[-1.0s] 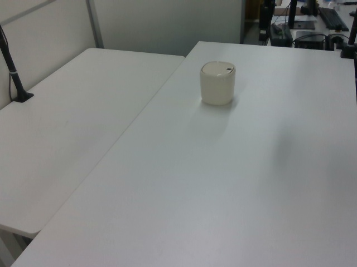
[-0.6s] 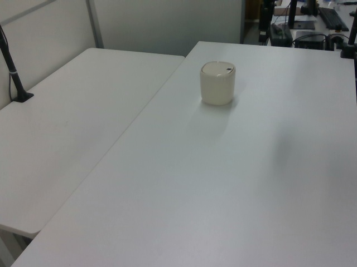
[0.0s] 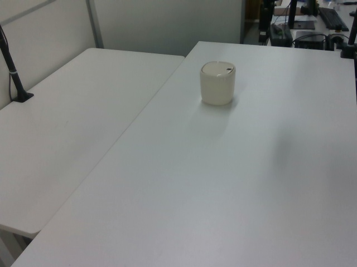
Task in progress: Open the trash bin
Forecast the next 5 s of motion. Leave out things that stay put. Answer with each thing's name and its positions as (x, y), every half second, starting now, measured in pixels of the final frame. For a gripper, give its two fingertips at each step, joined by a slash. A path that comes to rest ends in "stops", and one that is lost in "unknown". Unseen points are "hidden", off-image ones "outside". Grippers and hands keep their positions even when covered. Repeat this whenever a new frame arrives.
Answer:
gripper: (266, 32)/(262, 42) (265, 32)/(263, 42) (257, 27)/(256, 39) (247, 31)/(244, 35) (230, 46)/(230, 46) (232, 58)/(232, 58) (228, 66)/(228, 66) (228, 67)/(228, 68) (228, 68)/(228, 68) (226, 61)/(226, 61) (236, 37)/(236, 37)

